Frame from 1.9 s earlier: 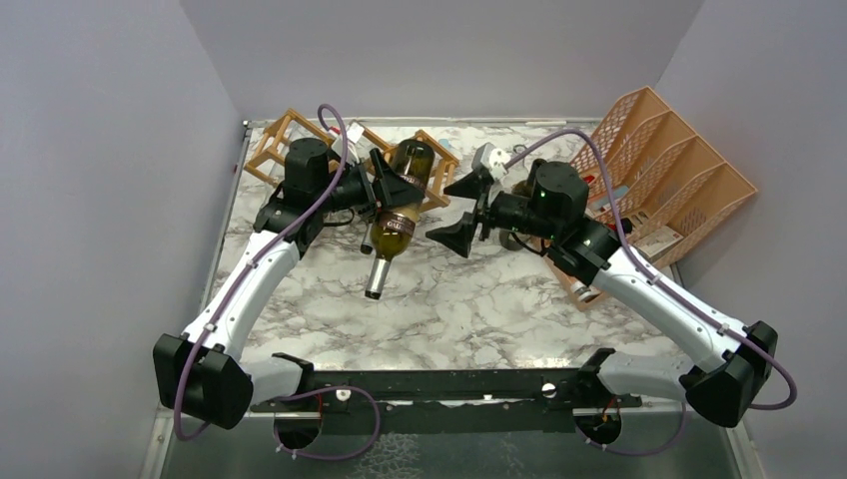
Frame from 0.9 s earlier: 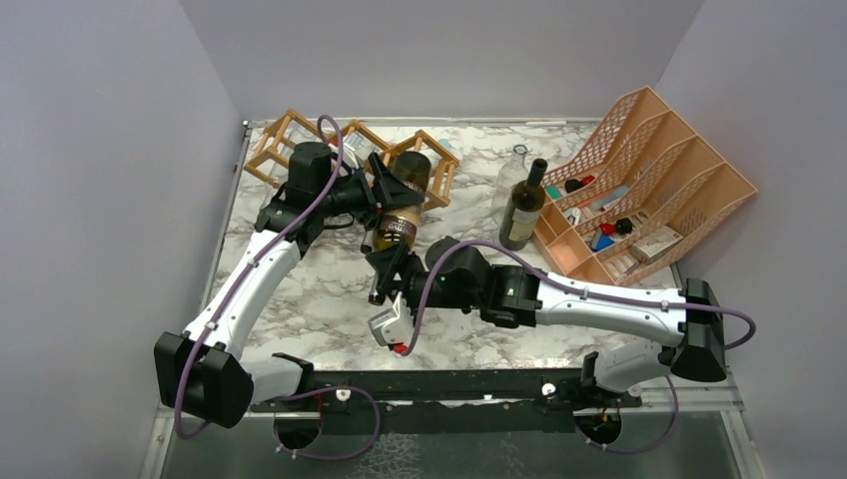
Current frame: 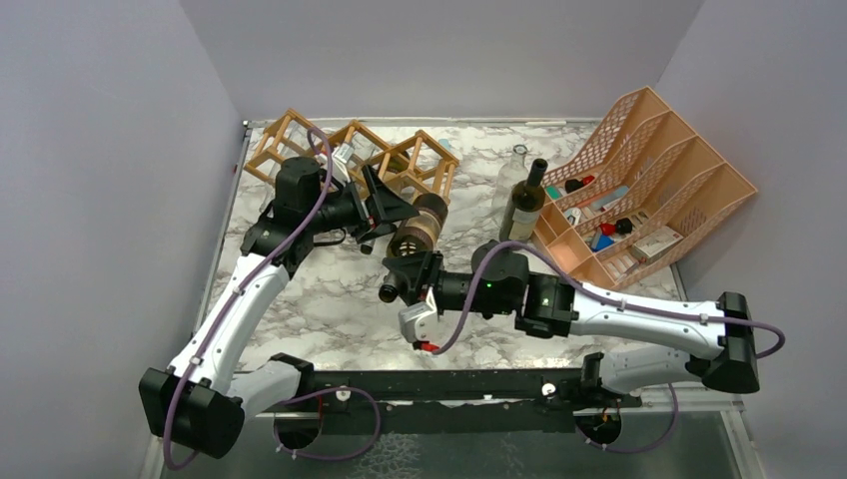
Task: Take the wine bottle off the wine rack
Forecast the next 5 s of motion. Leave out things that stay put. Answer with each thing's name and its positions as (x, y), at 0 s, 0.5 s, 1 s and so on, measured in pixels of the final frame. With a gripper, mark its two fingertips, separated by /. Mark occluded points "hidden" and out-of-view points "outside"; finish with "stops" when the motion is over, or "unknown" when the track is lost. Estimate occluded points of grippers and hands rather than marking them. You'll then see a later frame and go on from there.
green wine bottle with brown label: (416, 238) (471, 272) (505, 270) (528, 252) (536, 241) stops
robot's left gripper: (398, 226)/(418, 211) (382, 220)/(408, 215) (376, 218)/(405, 217) (368, 210)/(397, 213) (367, 210)/(397, 213) (367, 210)/(397, 213) (367, 214)/(396, 217) (344, 233)/(380, 232) (311, 230)/(345, 221) (324, 224)/(347, 213) (330, 215)/(345, 204)
robot's right gripper: (384, 276)/(382, 263) (430, 264)/(436, 249) (495, 226)/(508, 221) (530, 210)/(544, 209) (550, 200)/(563, 201) (548, 196)/(561, 197) (526, 201)/(569, 204) (515, 223)/(555, 217) (494, 246)/(525, 242) (503, 254)/(533, 236) (498, 259)/(527, 239)

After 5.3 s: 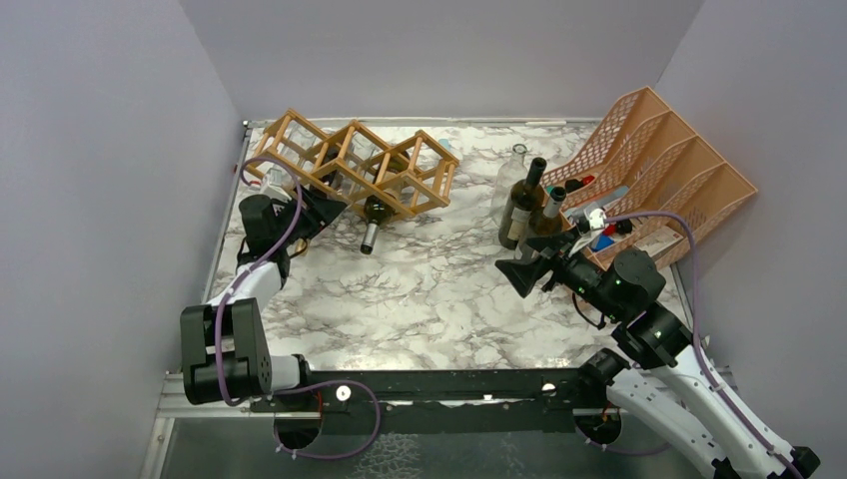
clear glass bottle: (351, 175) (351, 175) (350, 178) (345, 192) (338, 208) (329, 209) (320, 206) (324, 233) (336, 258) (341, 267) (344, 267)
robot's left gripper: (333, 211)/(343, 202) (337, 209)/(344, 203) (339, 213)/(345, 208) (338, 229)/(343, 224) (332, 245)/(339, 239) (323, 236)/(330, 229) (303, 228)/(312, 221) (296, 245)/(307, 240) (302, 259)/(315, 256) (309, 266)/(321, 264) (309, 264)/(322, 262)
robot's right gripper: (498, 260)/(526, 239) (497, 260)/(525, 239) (496, 260)/(524, 240) (489, 266)/(514, 243) (482, 274)/(502, 246) (478, 276)/(498, 248) (469, 276)/(487, 249) (408, 292)/(422, 256) (353, 278)/(363, 238) (325, 281)/(328, 239) (318, 274)/(320, 248)

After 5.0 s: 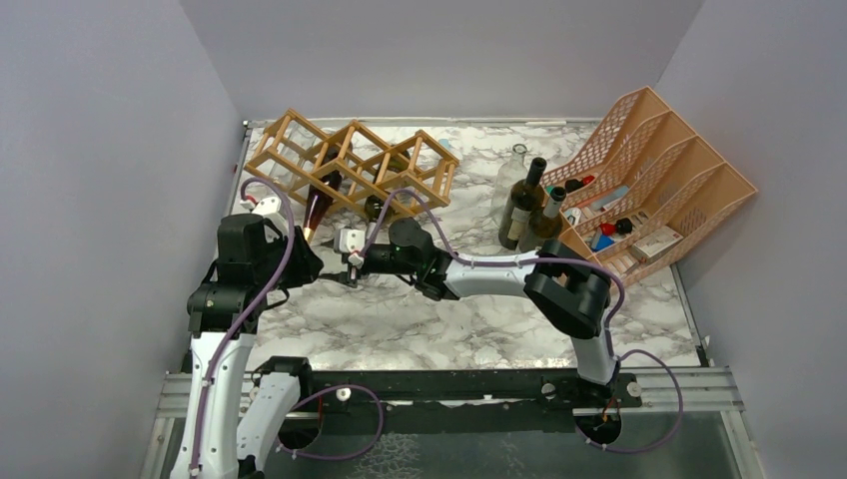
clear glass bottle: (344, 267) (372, 268) (437, 263) (458, 225) (457, 205) (454, 206) (455, 217) (477, 249) (503, 276) (497, 261) (493, 248)
robot's left gripper: (309, 264)/(322, 262) (289, 228)/(330, 227) (299, 237)/(337, 234) (310, 240)/(346, 239) stops
robot's right gripper: (318, 274)/(320, 248) (356, 286)/(363, 261) (423, 260)/(441, 242) (446, 212)/(469, 204) (444, 188)/(467, 181) (445, 189)/(468, 182) (438, 204)/(459, 193) (473, 243)/(493, 231) (506, 256)/(528, 250) (484, 242)/(506, 232) (478, 220)/(501, 211)

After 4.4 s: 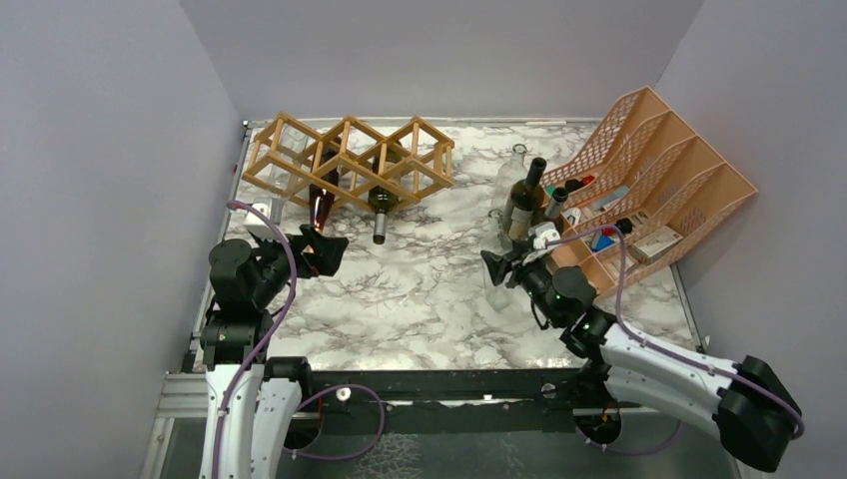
clear glass bottle: (498, 263) (494, 250) (490, 237) (487, 226) stops
robot's left gripper: (311, 236)/(346, 238) (312, 236)/(346, 238) (312, 236)/(346, 238) (313, 236)/(347, 238) (313, 236)/(347, 238) (312, 236)/(346, 238) (311, 236)/(345, 236) (292, 226)/(329, 218) (257, 216)/(289, 197) (271, 209)/(292, 193) (278, 208)/(288, 201)
robot's right gripper: (486, 248)/(507, 238) (481, 223)/(505, 214) (470, 212)/(494, 205) (473, 213)/(496, 207) (473, 214)/(499, 208) (471, 220)/(507, 213) (473, 242)/(509, 235) (458, 276)/(487, 258) (456, 285)/(482, 265) stops

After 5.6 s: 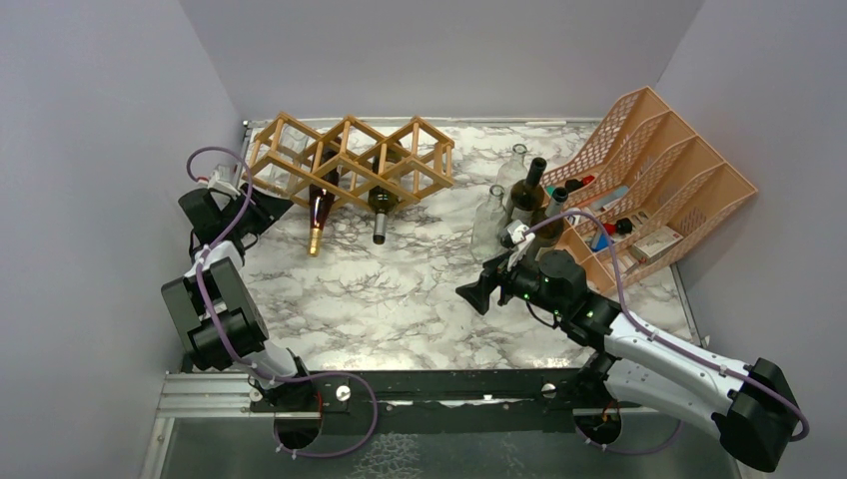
clear glass bottle: (286, 168) (286, 168) (286, 171) (283, 184) (281, 198) (276, 206) (281, 218) (309, 229) (333, 246) (345, 262) (348, 263)
robot's left gripper: (282, 206)/(289, 201) (281, 207)/(288, 201) (286, 208)/(291, 203) (288, 222)/(294, 215) (286, 236)/(292, 227) (277, 238)/(283, 228) (261, 235)/(271, 226) (296, 237)/(308, 234) (311, 255)/(323, 254) (315, 267)/(327, 265) (319, 267)/(331, 266)
robot's right gripper: (457, 288)/(482, 265) (457, 288)/(482, 264) (457, 288)/(482, 264) (456, 290)/(481, 266) (454, 294)/(478, 271) (454, 293)/(477, 269) (452, 294)/(476, 270) (422, 301)/(440, 267) (364, 273)/(375, 229) (332, 282)/(334, 238) (329, 272)/(333, 239)

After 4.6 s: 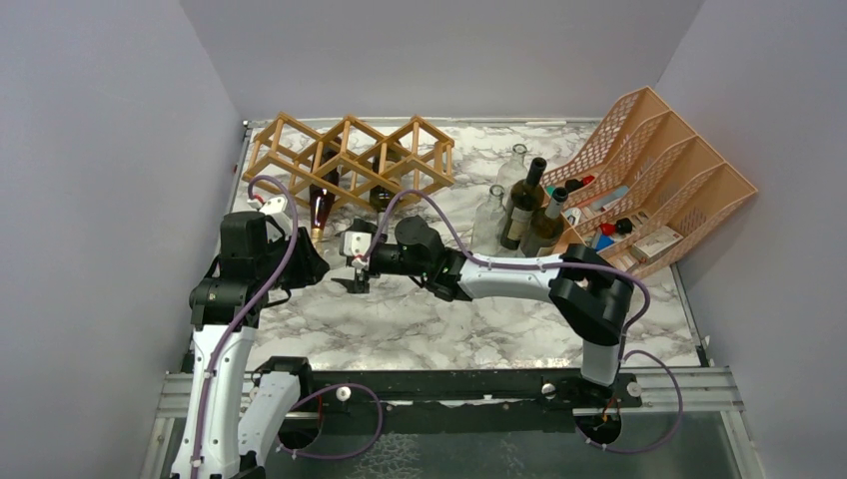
clear glass bottle: (347, 263) (348, 263) (361, 269) (413, 280) (473, 279) (503, 263) (515, 241) (512, 242) (506, 245) stops
robot's left gripper: (316, 267)/(328, 265) (319, 267)/(331, 266) (310, 249)/(342, 248) (309, 238)/(343, 236) (314, 246)/(346, 241) (311, 242)/(343, 237) stops
robot's right gripper: (331, 280)/(334, 239) (328, 271)/(332, 242) (342, 288)/(348, 260) (397, 288)/(410, 264) (455, 275)/(476, 260) (486, 255)/(511, 247) (499, 230)/(525, 227) (495, 234)/(520, 230) (493, 234)/(518, 229) (492, 239)/(519, 234) (493, 240)/(530, 234)

